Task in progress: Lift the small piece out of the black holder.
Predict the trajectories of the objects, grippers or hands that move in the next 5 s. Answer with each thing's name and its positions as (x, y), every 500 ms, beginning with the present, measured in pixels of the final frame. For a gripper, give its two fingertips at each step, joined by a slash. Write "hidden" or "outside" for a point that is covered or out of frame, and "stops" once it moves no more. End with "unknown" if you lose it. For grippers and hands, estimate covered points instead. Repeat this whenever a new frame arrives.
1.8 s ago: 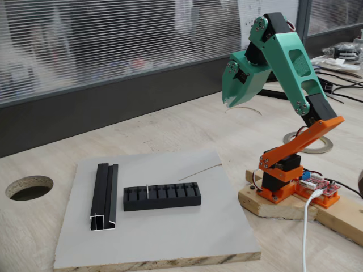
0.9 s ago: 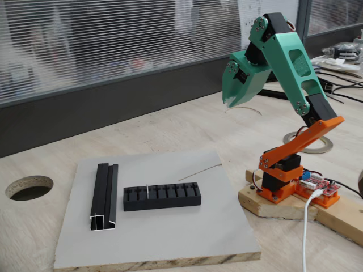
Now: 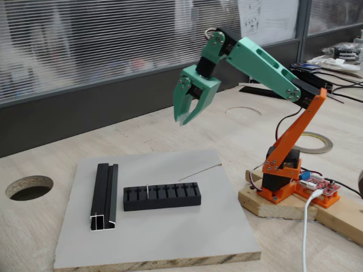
gripper: (191, 129)/(190, 128) (180, 165)/(178, 165) (157, 167)/(155, 166) (156, 182)/(154, 182) (157, 188)/(155, 187) (157, 191)/(144, 188) (158, 192)/(144, 188) (166, 203)/(152, 201) (159, 203)/(144, 201) (158, 205)/(143, 202) (161, 208)/(147, 206)

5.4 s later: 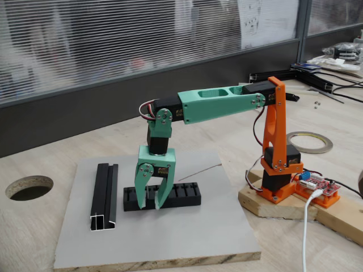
gripper: (163, 213)/(149, 211) (163, 210)/(149, 208) (163, 210)/(149, 208) (163, 210)/(149, 208) (163, 212)/(149, 210) (163, 213)/(149, 211) (153, 203)/(139, 201) (153, 202)/(139, 200) (157, 205)/(142, 203) (159, 207)/(145, 205) (160, 208)/(146, 207)

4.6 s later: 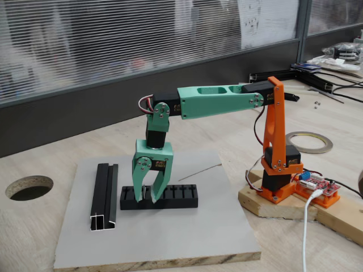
small thin metal piece: (145, 193) (145, 193) (145, 193) (145, 193) (148, 194) (149, 194) (145, 194) (141, 192) (137, 179) (134, 164) (135, 143)
gripper: (159, 206)/(145, 205) (160, 208)/(146, 207) (160, 208)/(146, 207) (160, 208)/(146, 207) (160, 208)/(152, 207) (160, 207)/(153, 207) (150, 207)/(148, 206) (147, 207)/(145, 207) (141, 189)/(139, 188) (138, 174)/(137, 173) (138, 151)/(137, 150)

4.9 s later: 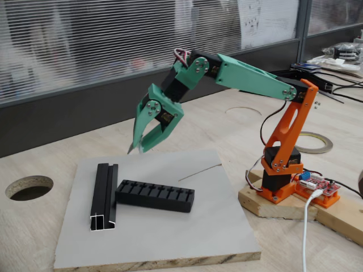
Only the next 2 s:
small thin metal piece: (134, 147) (139, 127) (141, 115) stops
gripper: (138, 156)/(136, 155) (142, 127)/(141, 126) stops

